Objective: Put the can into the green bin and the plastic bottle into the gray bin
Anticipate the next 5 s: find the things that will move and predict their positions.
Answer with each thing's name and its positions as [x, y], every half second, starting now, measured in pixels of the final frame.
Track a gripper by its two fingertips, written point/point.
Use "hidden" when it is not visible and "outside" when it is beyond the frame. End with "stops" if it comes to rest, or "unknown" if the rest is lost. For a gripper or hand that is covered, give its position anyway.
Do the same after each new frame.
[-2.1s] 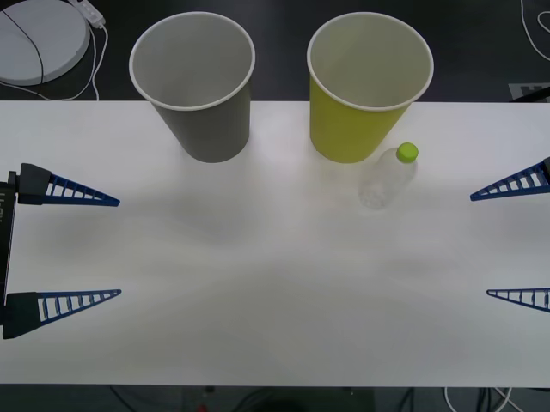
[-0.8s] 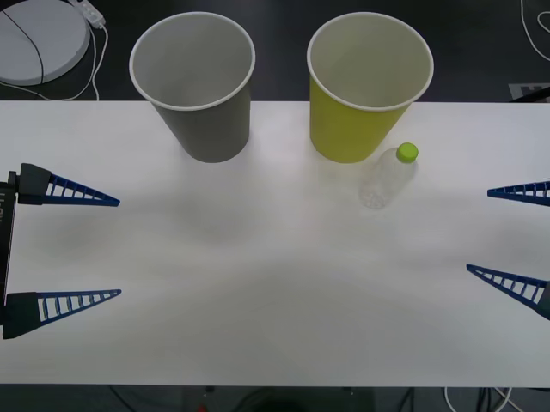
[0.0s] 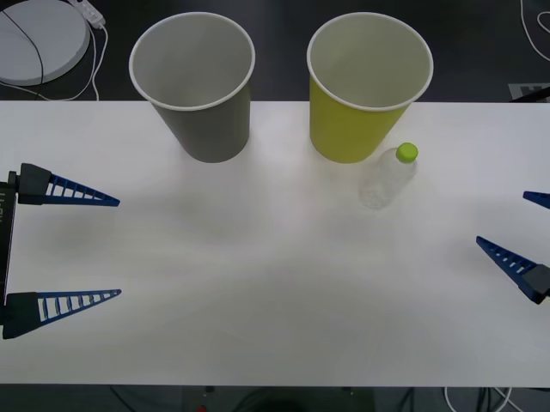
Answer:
clear plastic bottle with green cap: [388, 177] [388, 177] [388, 177] [388, 177] [388, 177] [388, 177] [388, 177] [390, 177] [391, 177] [393, 178] [399, 181]
robot's right gripper: [482, 240]/[525, 197] [449, 232]/[489, 197] [423, 218]/[463, 186] [399, 210]/[439, 180] [384, 198]/[423, 169] [369, 184]/[410, 156] [365, 178]/[405, 151] [373, 170]/[394, 156] [380, 164]/[386, 161] [379, 165]/[385, 161] [388, 167]/[394, 163]

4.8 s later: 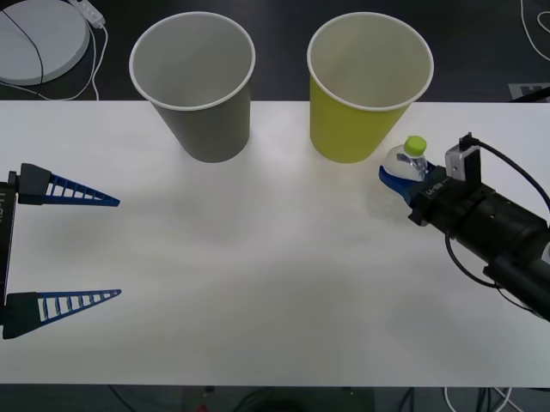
clear plastic bottle with green cap: [396, 179] [404, 185] [417, 197] [434, 209] [446, 209] [464, 197] [454, 178] [446, 159] [428, 123] [400, 84] [365, 50]
robot's right gripper: [384, 165]/[390, 161] [394, 172]/[400, 168] [404, 182]/[410, 177] [416, 194]/[421, 189] [425, 194]/[429, 189] [442, 180]/[446, 175] [428, 162]/[432, 156] [414, 149]/[419, 142] [391, 114]/[396, 107] [370, 76]/[374, 69] [331, 43]/[336, 38]

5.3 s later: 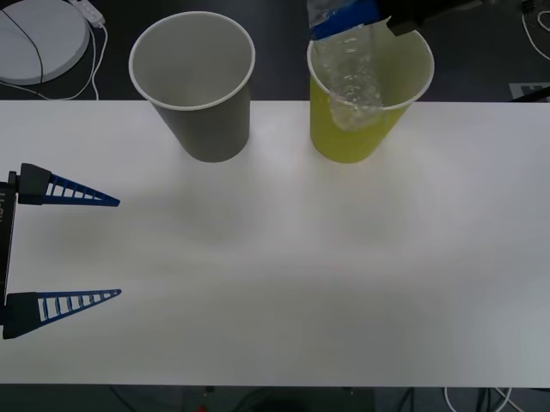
clear plastic bottle with green cap: [345, 35] [309, 14] [277, 0] [248, 0] [229, 0] [210, 0] [193, 0] [184, 0] [183, 19] [193, 65] [210, 100]
robot's right gripper: [313, 29]/[318, 24] [278, 6]/[284, 2] outside outside outside outside outside outside outside outside outside

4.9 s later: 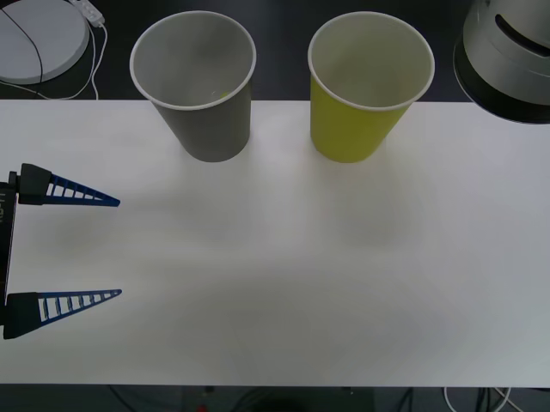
robot's right gripper: outside outside [161, 9]/outside [185, 26]/outside [216, 45]/[252, 10] [247, 67]/[275, 26] [271, 92]/[292, 44] [288, 129]/[304, 74] [312, 174]/[319, 105] [342, 212]/[344, 133] [370, 254]/[370, 167]

